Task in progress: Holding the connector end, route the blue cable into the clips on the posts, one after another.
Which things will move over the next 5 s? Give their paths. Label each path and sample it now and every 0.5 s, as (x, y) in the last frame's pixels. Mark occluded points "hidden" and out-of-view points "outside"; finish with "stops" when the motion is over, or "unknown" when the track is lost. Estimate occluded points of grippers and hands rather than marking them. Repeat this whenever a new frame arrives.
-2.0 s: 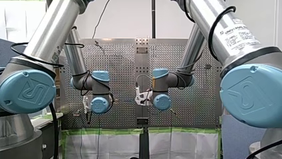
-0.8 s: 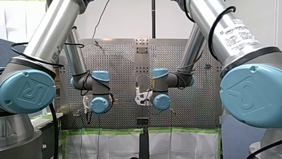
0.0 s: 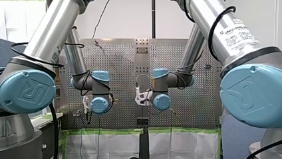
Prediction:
blue cable: (100, 110) (100, 110) (100, 110) (100, 110) (100, 110) (100, 110) (93, 111) (92, 111) (92, 110) (94, 107) (93, 98)
robot's left gripper: (111, 97) (111, 97) (111, 97) (111, 97) (111, 97) (111, 97) (111, 97) (110, 97) (109, 99) (110, 94) (103, 83)
robot's right gripper: (150, 94) (150, 94) (150, 94) (150, 94) (150, 94) (150, 94) (135, 91) (134, 91) (134, 91) (131, 81) (141, 57)

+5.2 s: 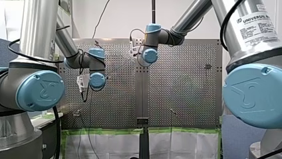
blue cable: (92, 93) (92, 86) (90, 85) (88, 84) (86, 82) (84, 81) (83, 79) (84, 77) (86, 78) (83, 78) (82, 78)
robot's left gripper: (102, 77) (102, 61) (97, 53) (95, 49) (93, 48) (89, 46) (91, 49) (96, 49) (93, 46) (89, 45) (87, 41)
robot's right gripper: (145, 48) (145, 31) (142, 49) (137, 51) (132, 42) (127, 41) (118, 32) (115, 31) (115, 34) stops

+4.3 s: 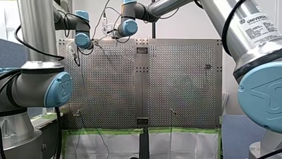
robot's right gripper: (114, 34) (116, 34) (115, 36) (114, 36) (113, 36) (114, 36) (116, 39) (119, 41) (125, 42) (127, 44) (127, 44)

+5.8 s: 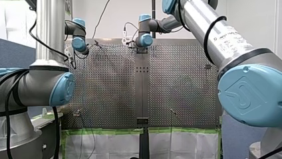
blue cable: (84, 78) (82, 78) (84, 78) (88, 79) stops
robot's left gripper: (87, 50) (88, 45) (89, 44) (91, 40) (92, 41) (95, 40) (95, 39) (96, 39) (103, 41) (105, 46) (107, 45)

